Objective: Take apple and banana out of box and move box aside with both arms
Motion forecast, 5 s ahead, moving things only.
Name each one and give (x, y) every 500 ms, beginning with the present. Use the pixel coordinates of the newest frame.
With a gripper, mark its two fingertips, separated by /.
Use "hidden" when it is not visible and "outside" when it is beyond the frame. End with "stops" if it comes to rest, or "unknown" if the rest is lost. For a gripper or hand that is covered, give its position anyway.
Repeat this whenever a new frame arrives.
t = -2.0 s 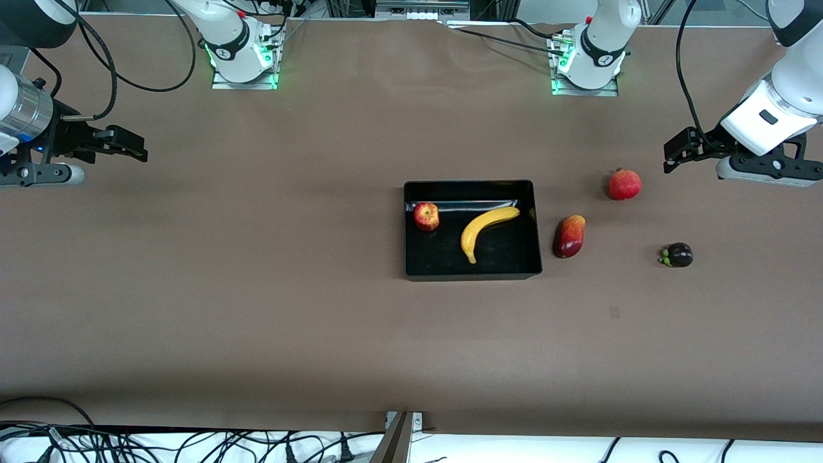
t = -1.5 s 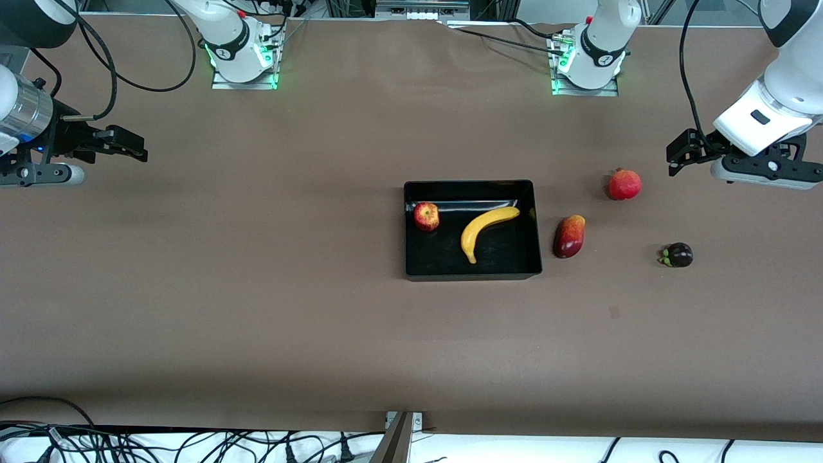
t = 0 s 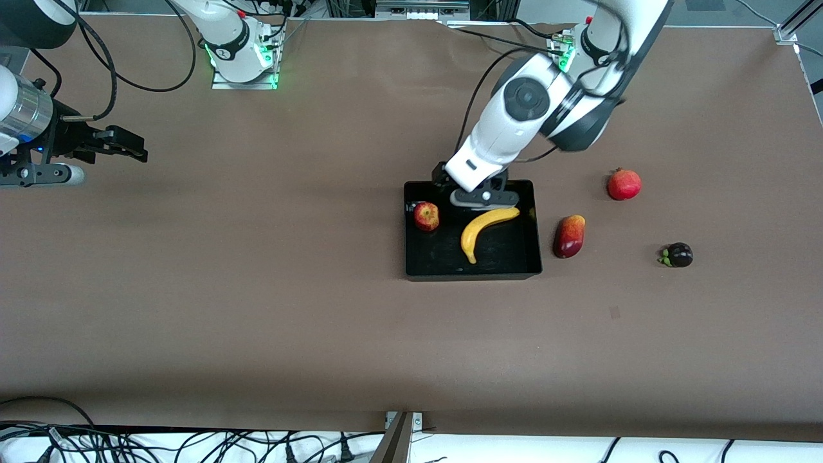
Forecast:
red-yellow apple: (427, 216) (427, 216) (427, 216) (428, 218) (430, 225) (471, 228) (544, 235) (603, 243) stops
robot's left gripper: (440, 188)/(477, 191) (420, 200)/(454, 203) (412, 209)/(444, 211) (410, 208)/(442, 212) (420, 216)/(442, 220) (449, 218)/(474, 222) (549, 223)/(574, 233) (596, 234)/(618, 245) (597, 236)/(619, 247) (588, 228)/(620, 246) (508, 193)/(539, 214)

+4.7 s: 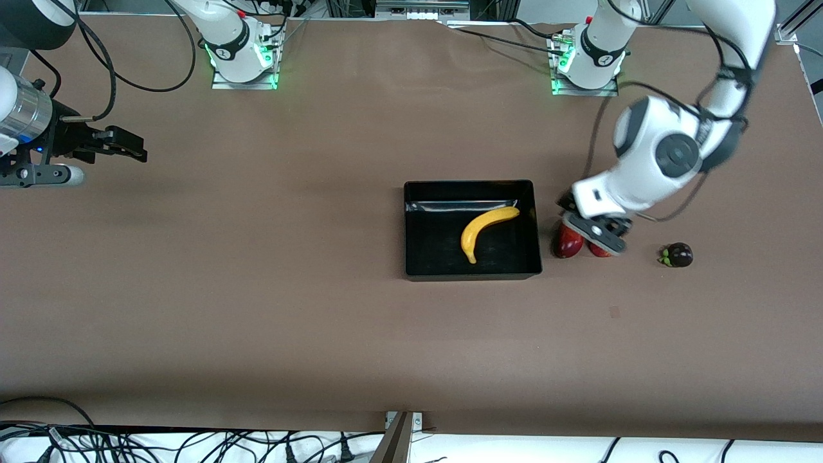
yellow banana: (485, 230) (485, 230) (485, 230) (485, 230) (485, 234) (485, 238) (492, 241) (530, 243) (562, 255) (591, 273) (619, 291)
robot's left gripper: (561, 213)/(594, 233) (491, 193)/(521, 215) (479, 204)/(504, 228) (473, 206)/(496, 228) (475, 213)/(499, 235) (480, 223)/(490, 234) (482, 228)/(491, 237) (513, 215)/(524, 225) (589, 241)/(601, 251) (616, 270)/(627, 278) (606, 280)/(621, 292)
robot's right gripper: (96, 159)/(143, 157) (96, 159)/(143, 157) (95, 159)/(143, 157) (95, 159)/(143, 157) (96, 160)/(143, 159) (97, 161)/(143, 160) (97, 162)/(144, 160) (101, 164)/(147, 162) (205, 188)/(248, 185) (342, 203)/(379, 205) (378, 219)/(411, 220)

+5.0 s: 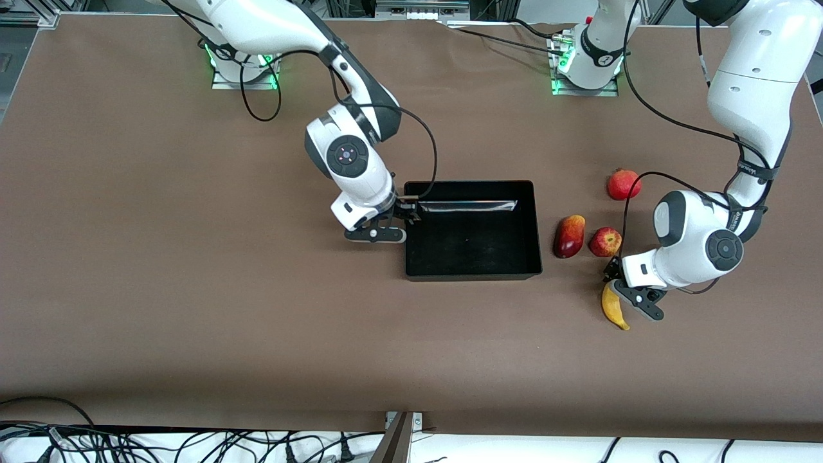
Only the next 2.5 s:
black box: (472, 230) (466, 231) (392, 250) (283, 257) (236, 242) (229, 233)
robot's left gripper: (606, 280)/(621, 291) (641, 282)/(677, 306) (699, 171)/(755, 187) (704, 142)/(759, 153) (698, 149)/(751, 153) (694, 159)/(744, 162)
robot's right gripper: (377, 218)/(411, 220) (398, 223)/(404, 223) (340, 239)/(342, 239) (209, 240)/(211, 240) (169, 223)/(171, 223) (160, 220)/(167, 220)

